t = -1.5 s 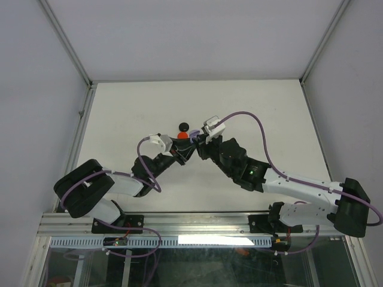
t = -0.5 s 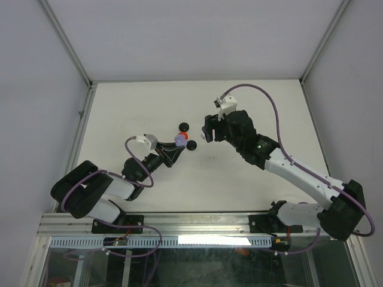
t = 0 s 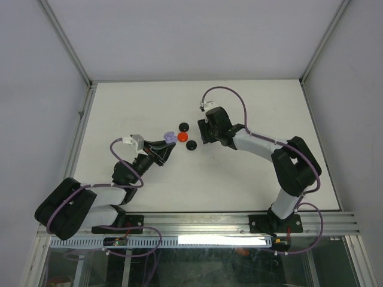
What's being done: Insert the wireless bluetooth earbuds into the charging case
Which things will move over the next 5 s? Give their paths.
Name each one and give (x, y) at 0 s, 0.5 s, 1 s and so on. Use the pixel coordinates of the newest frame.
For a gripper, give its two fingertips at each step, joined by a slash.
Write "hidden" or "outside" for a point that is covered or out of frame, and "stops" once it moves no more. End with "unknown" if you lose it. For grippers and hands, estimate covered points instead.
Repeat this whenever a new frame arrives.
lavender round charging case: (170, 138) (170, 139) (170, 140) (171, 140) (171, 140) (173, 142) (174, 142) (178, 142) (183, 141) (186, 141) (187, 142)
lavender earbud: hidden hidden hidden hidden (206, 143) (206, 143) (207, 144) (203, 140) (197, 136) (192, 135) (189, 137)
robot's left gripper: (171, 140)/(174, 142) (169, 141)/(172, 143) (171, 143)/(174, 145) (172, 143)/(175, 145) (171, 143)/(174, 145) (174, 145)/(176, 147) (175, 145)/(177, 147) (177, 145)/(180, 147) (183, 143)/(185, 146) (187, 143)/(188, 147) (188, 143)/(189, 147)
robot's right gripper: (203, 137)/(211, 134) (196, 136)/(202, 133) (198, 141)/(202, 139) (202, 148)/(206, 145) (203, 139)/(208, 136) (204, 141)/(208, 139) (205, 141)/(207, 140) (205, 135)/(207, 134) (199, 129)/(201, 127) (190, 136)/(191, 133) (187, 137)/(188, 135)

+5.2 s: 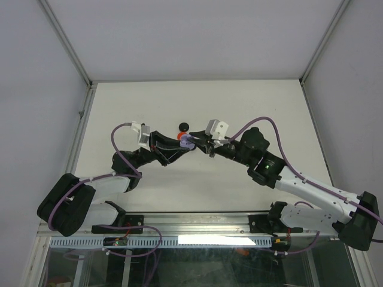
robot's right gripper: (187, 137)/(188, 134) (186, 138)/(188, 136) (186, 140)/(187, 137) (185, 141)/(186, 138) (187, 146)/(196, 131) (181, 141)/(194, 125) (190, 139)/(205, 125) (195, 142)/(208, 127) (191, 141)/(202, 128) (184, 144)/(190, 134) (185, 149)/(188, 139)

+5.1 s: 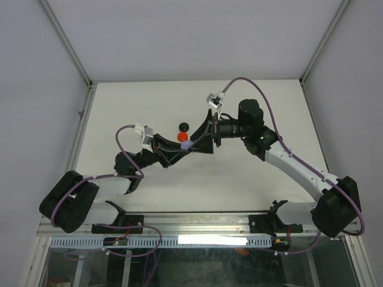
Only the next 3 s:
lavender round charging case: (187, 145) (184, 145) (181, 146) (179, 148) stops
robot's left gripper: (188, 146)/(189, 149) (184, 147)/(186, 148) (182, 150)/(185, 149) (179, 150)/(187, 147) (165, 150)/(182, 145) (133, 139)/(153, 134) (110, 139)/(132, 134)
robot's right gripper: (188, 149)/(190, 139) (199, 142)/(210, 132) (216, 139)/(234, 131) (219, 140)/(237, 133) (227, 140)/(248, 135) (246, 137)/(270, 136) (254, 137)/(278, 138)

